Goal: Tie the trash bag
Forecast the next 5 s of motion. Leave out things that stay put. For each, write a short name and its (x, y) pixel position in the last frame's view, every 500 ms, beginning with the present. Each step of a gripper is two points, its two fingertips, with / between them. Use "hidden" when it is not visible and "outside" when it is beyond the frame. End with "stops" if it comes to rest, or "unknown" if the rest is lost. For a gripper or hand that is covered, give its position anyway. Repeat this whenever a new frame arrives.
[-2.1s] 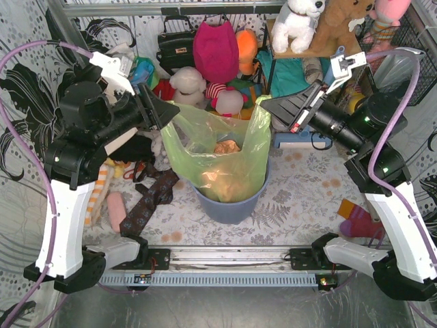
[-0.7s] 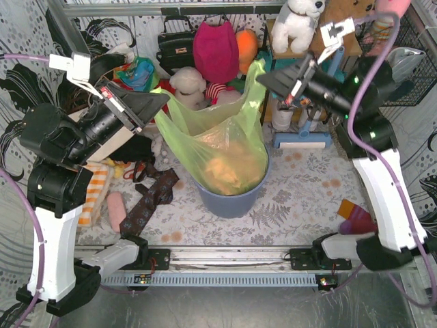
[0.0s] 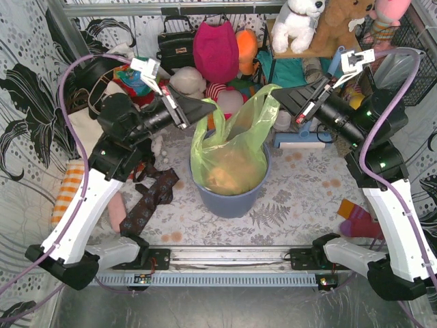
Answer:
green plastic trash bag: (232, 143) (227, 140) (224, 141) (222, 142) (221, 142) (221, 141) (220, 141) (219, 141) (218, 140) (218, 141) (221, 144)
blue trash bin: (229, 173) (228, 173) (222, 174) stops
robot's left gripper: (213, 104)/(213, 104) (192, 87)/(192, 87) (192, 95)/(192, 95) (181, 97)/(183, 97) (168, 89)/(172, 89) (152, 98)/(157, 99) (153, 106)/(158, 106) (156, 109)/(161, 109) (154, 111)/(164, 113) (172, 115)/(187, 130) (165, 119)/(184, 147)
robot's right gripper: (273, 90)/(273, 90) (274, 76)/(274, 76) (266, 81)/(266, 81) (268, 90)/(270, 89) (282, 80)/(291, 72) (213, 91)/(225, 79) (174, 108)/(192, 91) (166, 108)/(179, 95) (170, 95)/(170, 95) (165, 100)/(165, 100) (183, 109)/(183, 109)

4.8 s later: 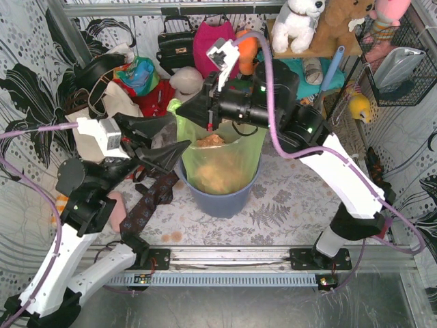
robot's left gripper: (173, 117)/(191, 140) (172, 114)/(192, 145) (201, 125)/(202, 128) (204, 136)/(204, 137) (209, 145)/(209, 146) (207, 145)/(207, 145) (205, 143)/(205, 143) (205, 142)/(205, 142) (203, 138)/(204, 140) (204, 132)/(208, 140) (208, 141)/(209, 143)
robot's right gripper: (177, 110)/(177, 110) (181, 116)/(181, 116) (179, 119)/(179, 119) (181, 118)/(181, 118) (183, 105)/(183, 105) (182, 119)/(192, 106) (175, 127)/(180, 119) (174, 129)/(181, 119) (174, 129)/(179, 123) (175, 116)/(175, 116) (175, 112)/(175, 112)

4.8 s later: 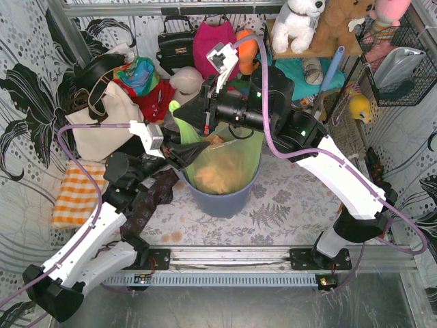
robot's left gripper: (207, 135)/(210, 141) (208, 144)/(208, 144) (208, 144)/(208, 144) (208, 144)/(208, 144) (204, 137)/(210, 147) (162, 93)/(182, 121) (221, 76)/(232, 105) (246, 94)/(256, 128) (252, 90)/(265, 119) (260, 110)/(261, 112) (259, 113)/(260, 114)
robot's right gripper: (174, 112)/(174, 112) (175, 111)/(175, 111) (198, 101)/(212, 90) (251, 100)/(270, 92) (243, 101)/(243, 101) (250, 104)/(250, 104) (249, 109)/(249, 109) (252, 107)/(252, 107) (252, 107)/(252, 107) (251, 110)/(267, 101) (240, 96)/(254, 88)

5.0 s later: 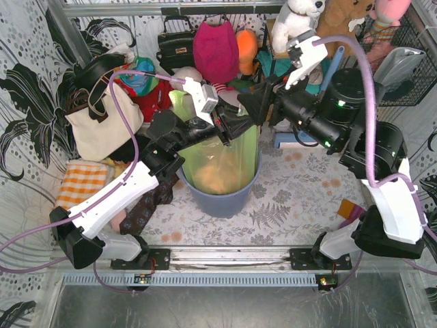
robot's left gripper: (259, 113)/(260, 114) (259, 112)/(260, 114) (260, 113)/(260, 113) (260, 113)/(260, 113) (260, 110)/(264, 118) (260, 130)/(260, 131) (257, 129)/(261, 137) (238, 102)/(247, 126) (250, 112)/(252, 117) (246, 116)/(247, 117) (241, 114)/(247, 135)
robot's right gripper: (240, 96)/(253, 89) (245, 110)/(256, 104) (250, 108)/(265, 100) (248, 106)/(252, 104) (247, 101)/(247, 101) (248, 97)/(248, 97) (250, 96)/(250, 96) (243, 106)/(243, 106) (239, 111)/(239, 111) (238, 123)/(248, 113) (241, 115)/(241, 115)

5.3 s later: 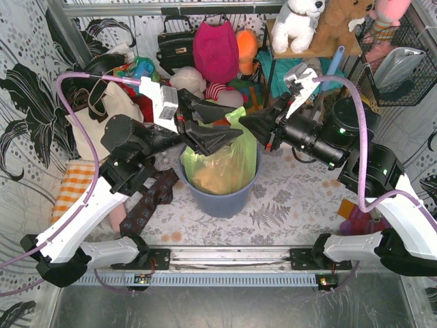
robot's left gripper: (236, 109)/(242, 129) (239, 112)/(242, 121) (238, 110)/(242, 118) (238, 113)/(238, 114) (238, 112)/(238, 112) (237, 110)/(244, 124) (243, 107)/(244, 110) (245, 111)/(245, 111) (245, 116)/(245, 116) (248, 127)/(248, 127) (246, 132)/(246, 132)
robot's right gripper: (240, 119)/(240, 119) (239, 122)/(239, 122) (238, 122)/(238, 122) (238, 121)/(238, 121) (239, 122)/(242, 119) (248, 110)/(257, 102) (250, 104)/(256, 99) (252, 85)/(262, 81) (241, 75)/(253, 72) (222, 90)/(234, 86) (236, 93)/(248, 87)

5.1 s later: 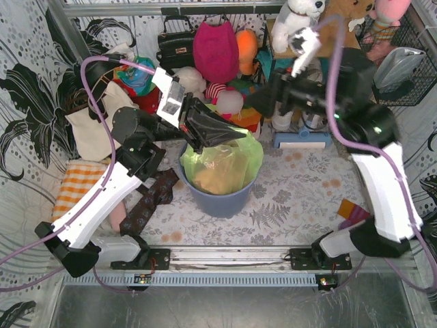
robot's left gripper: (245, 130)/(245, 130) (247, 126)/(247, 126) (249, 120)/(249, 120) (249, 116)/(249, 116) (250, 110)/(249, 119) (234, 85)/(238, 104) (237, 81)/(242, 95) (243, 87)/(246, 97) (247, 90)/(249, 96) (248, 97)/(248, 97) (243, 104)/(243, 104)
robot's right gripper: (246, 98)/(258, 91) (264, 122)/(271, 106) (246, 116)/(250, 106) (249, 115)/(252, 109) (251, 111)/(251, 111) (259, 106)/(259, 106) (258, 95)/(258, 95) (258, 95)/(258, 95) (258, 95)/(258, 95) (255, 77)/(262, 71) (217, 86)/(230, 84)

